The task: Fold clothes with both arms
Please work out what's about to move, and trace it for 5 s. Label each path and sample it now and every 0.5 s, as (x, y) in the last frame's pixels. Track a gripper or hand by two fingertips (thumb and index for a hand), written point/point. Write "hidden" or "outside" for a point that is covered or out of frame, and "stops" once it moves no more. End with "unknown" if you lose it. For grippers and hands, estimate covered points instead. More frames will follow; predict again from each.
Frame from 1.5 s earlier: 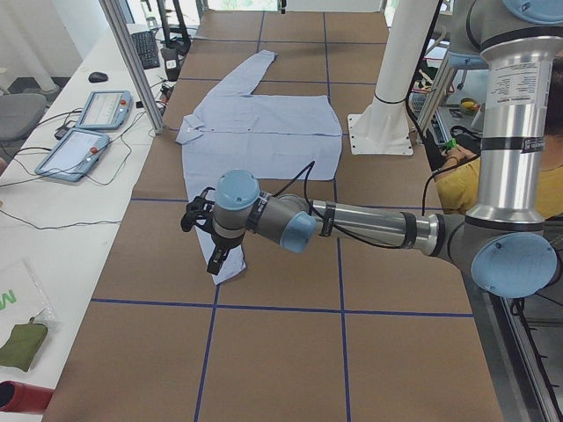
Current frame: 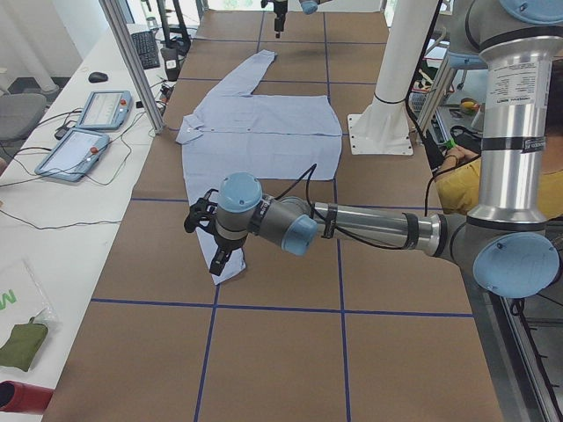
robot's right gripper: (279, 39)/(283, 33) (273, 51)/(280, 47) (271, 54)/(278, 51) (272, 58)/(279, 54) (272, 58)/(279, 54) (274, 57)/(276, 56) (271, 53)/(271, 53) (256, 57)/(256, 57) (244, 82)/(244, 82) (232, 110)/(232, 110) (232, 124)/(232, 124)

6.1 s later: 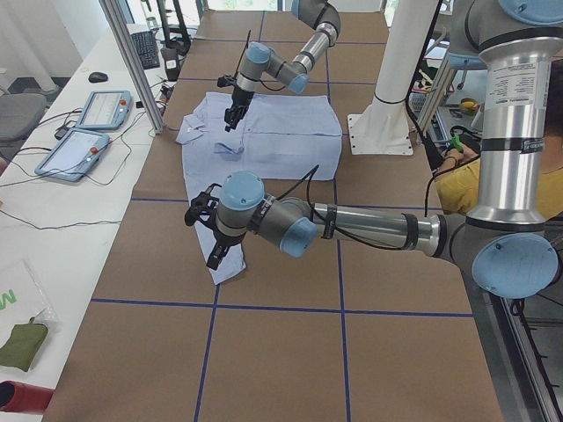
robot's left gripper: (215, 264)/(231, 237) (214, 264)/(231, 238) (219, 247)/(232, 223) (239, 241)/(242, 217) (250, 265)/(247, 241) (244, 275)/(240, 250) (240, 274)/(237, 253) (239, 274)/(237, 259) (237, 265)/(237, 264) (215, 218)/(215, 218) (205, 139)/(205, 139)
robot's right gripper: (228, 132)/(232, 130) (220, 126)/(232, 123) (221, 110)/(232, 108) (232, 92)/(242, 91) (237, 84)/(246, 83) (237, 84)/(246, 82) (237, 84)/(246, 82) (237, 84)/(246, 82) (237, 84)/(246, 82) (236, 78)/(245, 77) (237, 69)/(245, 66)

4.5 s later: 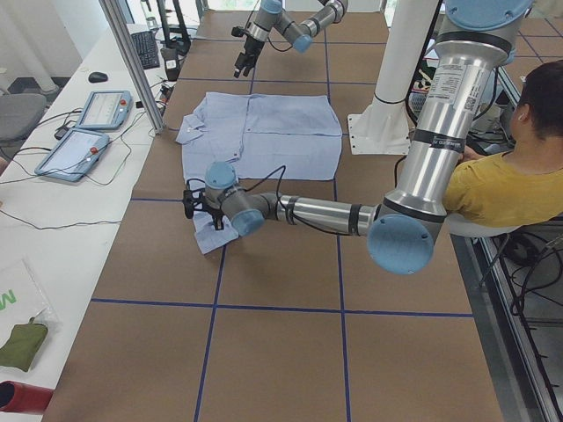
light blue shirt: (250, 148) (253, 143) (256, 139) stops
robot's left gripper: (218, 224)/(218, 224) (204, 145)/(204, 145) (226, 102)/(226, 102) (237, 98)/(236, 97) (242, 101)/(239, 89) (255, 109)/(250, 90) (263, 111)/(259, 90) stops
robot's right gripper: (236, 79)/(245, 77) (237, 70)/(245, 67) (247, 54)/(255, 51) (252, 48)/(259, 44) (256, 48)/(263, 44) (267, 62)/(273, 58) (297, 84)/(306, 81) (318, 94)/(328, 89) (319, 98)/(328, 92) stops

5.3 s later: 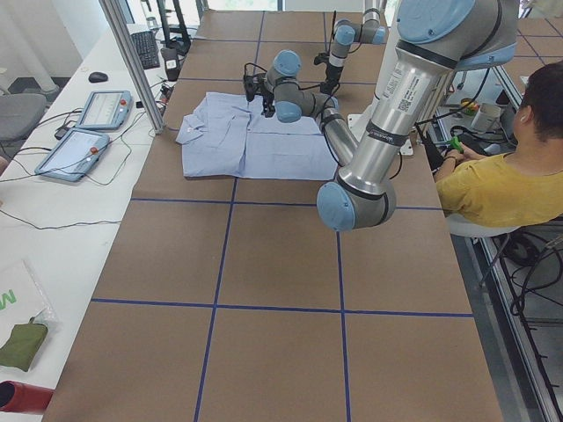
hand on the left: (459, 148)/(450, 149) (459, 148)/(450, 149) (476, 131)/(472, 127) (505, 104)/(507, 93) (522, 87)/(529, 72) (520, 87)/(526, 73) (517, 89)/(523, 75) (514, 91)/(519, 77) (513, 91)/(517, 77) (512, 91)/(516, 76) (509, 90)/(513, 75)
robot's left gripper: (263, 114)/(258, 93) (263, 116)/(259, 95) (281, 128)/(275, 108) (309, 160)/(301, 142) (319, 177)/(312, 163) (327, 180)/(320, 169) (329, 182)/(322, 172) (331, 185)/(324, 176) (332, 183)/(327, 176) (329, 175)/(329, 175) (333, 166)/(333, 165)

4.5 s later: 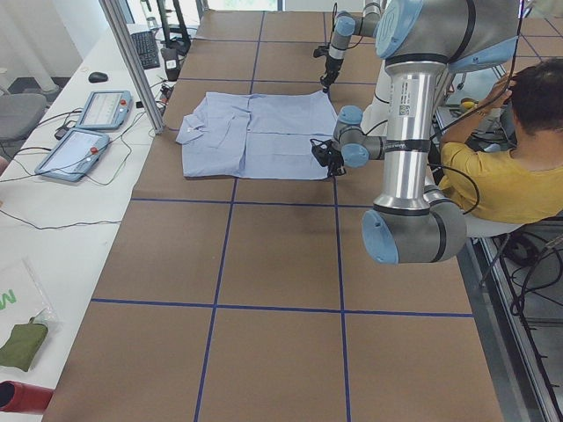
light blue shirt: (258, 137) (257, 135) (256, 133) (250, 133) (238, 136) (228, 135) stops
hand on the left: (512, 91)/(516, 76) (510, 90)/(514, 75) (507, 89)/(511, 73) (494, 102)/(495, 88) (471, 129)/(465, 119) (455, 146)/(445, 144) (456, 143)/(448, 142) (456, 141)/(450, 140) (453, 141)/(446, 139) (449, 141)/(442, 138) outside
robot's left gripper: (329, 176)/(329, 176) (332, 167)/(332, 167) (337, 149)/(336, 149) (303, 129)/(303, 129) (254, 131)/(254, 131) (222, 135)/(222, 134) (204, 147)/(204, 147) (192, 158)/(192, 158) (186, 172)/(182, 164) (183, 171)/(177, 156) (184, 164)/(178, 148)
robot's right gripper: (325, 93)/(325, 93) (325, 91)/(325, 91) (324, 76)/(325, 76) (301, 71)/(301, 71) (263, 62)/(264, 62) (235, 61)/(235, 61) (220, 76)/(220, 76) (216, 85)/(216, 85) (212, 86)/(213, 86) (201, 73)/(212, 76) (223, 72)/(238, 76)

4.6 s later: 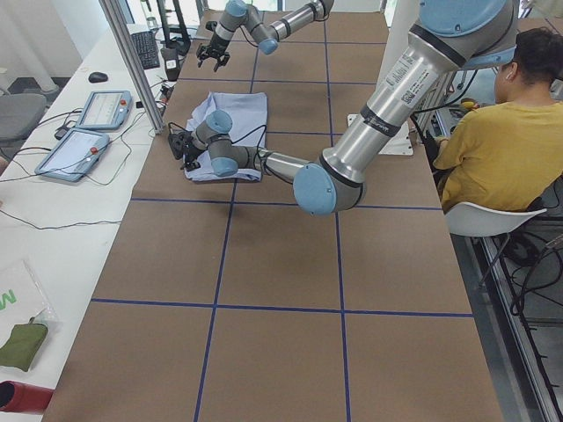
light blue shirt: (228, 137) (228, 137) (228, 137) (228, 137) (228, 136) (229, 135) (249, 129) (270, 122) (281, 119) stops
hand on the left: (449, 141)/(441, 138) outside outside outside outside (447, 148)/(435, 147) (448, 151)/(438, 150) stops
hand on the right: outside outside outside outside outside (463, 151)/(457, 144) (469, 149)/(460, 149) (475, 147)/(464, 154) (477, 146)/(464, 157) (474, 147)/(462, 159) (472, 148)/(459, 160)
robot's left gripper: (182, 169)/(177, 154) (185, 163)/(179, 148) (185, 162)/(180, 146) (186, 164)/(180, 148) (186, 165)/(181, 149) (186, 164)/(181, 148) (199, 154)/(193, 138) (224, 151)/(217, 136) (264, 154)/(256, 140) (272, 159)/(263, 146) (274, 162)/(266, 149)
robot's right gripper: (201, 69)/(214, 73) (231, 74)/(247, 78) (255, 89)/(269, 91) (255, 93)/(269, 95) (255, 95)/(266, 97) (261, 93)/(262, 93) (300, 83)/(300, 83) (343, 79)/(347, 78) (323, 72)/(336, 69) (313, 71)/(327, 69) (312, 72)/(326, 70)

